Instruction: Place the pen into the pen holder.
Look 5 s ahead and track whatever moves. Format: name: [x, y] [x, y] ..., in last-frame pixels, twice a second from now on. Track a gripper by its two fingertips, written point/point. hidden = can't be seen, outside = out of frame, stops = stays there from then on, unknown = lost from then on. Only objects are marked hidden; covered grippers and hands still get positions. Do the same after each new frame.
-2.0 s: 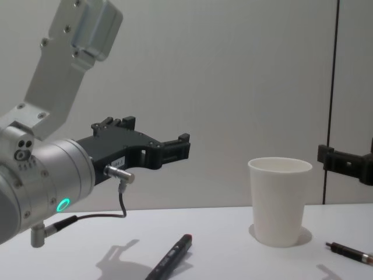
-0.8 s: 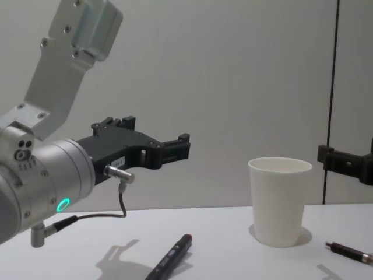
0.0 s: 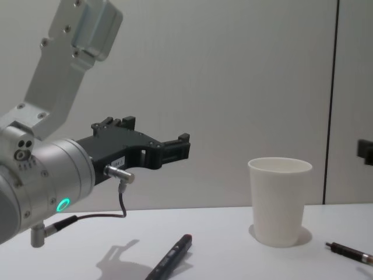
right gripper: [360, 148]/[372, 141] outside outside [369, 223]/[372, 213] [366, 244]/[372, 231] [363, 266]/[372, 250] [361, 266]/[372, 250] [356, 266]/[372, 250] [356, 266]/[372, 251] [357, 266]/[372, 253] [357, 260]/[372, 254]

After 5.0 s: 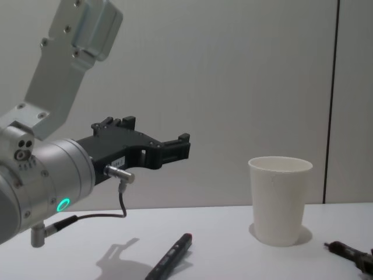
black click pen: [361, 258] [363, 256] [363, 227] [364, 177] [364, 105] [356, 42] [323, 36] [303, 60] [283, 85] [268, 109] [262, 132]
right gripper: [357, 260]/[372, 254] [357, 257]/[368, 251] [356, 227]/[367, 222] [357, 177]/[368, 173] [358, 105]/[371, 101] [350, 44]/[364, 38] [316, 36]/[329, 30] [296, 60]/[308, 53] [276, 84]/[287, 77] [259, 103]/[271, 95] [249, 114]/[263, 106]

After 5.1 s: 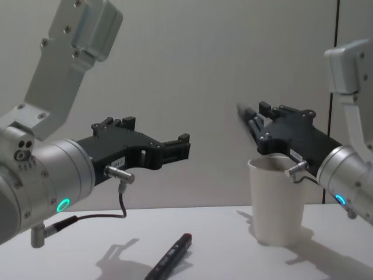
black click pen: [261, 137] [271, 188] stops
left gripper: [131, 123]/[186, 142] [131, 123]/[186, 142] [131, 123]/[186, 142] [132, 123]/[186, 142] [131, 123]/[186, 142] [131, 123]/[186, 142] [131, 123]/[186, 142] [130, 126]/[185, 145] [126, 143]/[180, 162] [121, 160]/[175, 179] [131, 191]/[187, 210]
right gripper: [247, 116]/[262, 108] [238, 118]/[269, 103] [245, 105]/[291, 88] [280, 84]/[329, 75] [293, 101]/[344, 93] [308, 126]/[361, 118] [319, 148]/[372, 140] [321, 153]/[372, 145] stops

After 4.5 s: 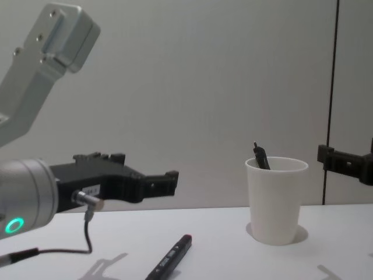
left gripper: [121, 160]/[175, 179] [131, 191]/[187, 210] [140, 223]/[200, 242] [146, 240]/[207, 259] [143, 246]/[205, 264] [139, 254]/[201, 271] [136, 262]/[198, 279] [135, 265]/[197, 279] [135, 267]/[196, 279] [135, 270]/[194, 279] [142, 272]/[188, 279]

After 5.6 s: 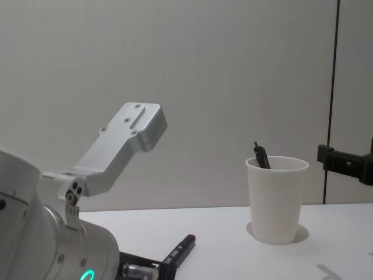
black marker with red ends: [167, 267] [166, 257] [163, 223] [166, 172] [194, 132] [242, 111] [288, 95] [308, 93] [306, 102] [296, 107] [286, 111]
left gripper: [160, 271]/[173, 276] [159, 261]/[172, 266] [155, 227]/[168, 232] [155, 179]/[169, 185] [179, 141]/[194, 146] [224, 122]/[239, 127] [268, 109]/[283, 114] [286, 108]/[302, 113] [283, 117]/[299, 122] [274, 121]/[290, 125] [266, 124]/[281, 129]
right gripper: [321, 153]/[372, 145] [321, 153]/[372, 145] [321, 153]/[372, 145] [321, 153]/[372, 145] [321, 153]/[372, 145] [321, 153]/[372, 145] [321, 149]/[372, 142] [324, 130]/[372, 127] [332, 114]/[372, 118] [331, 110]/[372, 118] [329, 106]/[372, 118]

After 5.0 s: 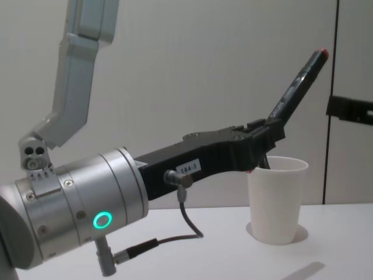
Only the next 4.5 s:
right gripper: [329, 106]/[372, 118] [339, 74]/[372, 102] [348, 48]/[372, 90] [344, 46]/[370, 94] [328, 46]/[358, 98] [310, 49]/[340, 101] [295, 49]/[326, 102] [285, 57]/[317, 109] [272, 64]/[305, 115] [260, 67]/[294, 116]

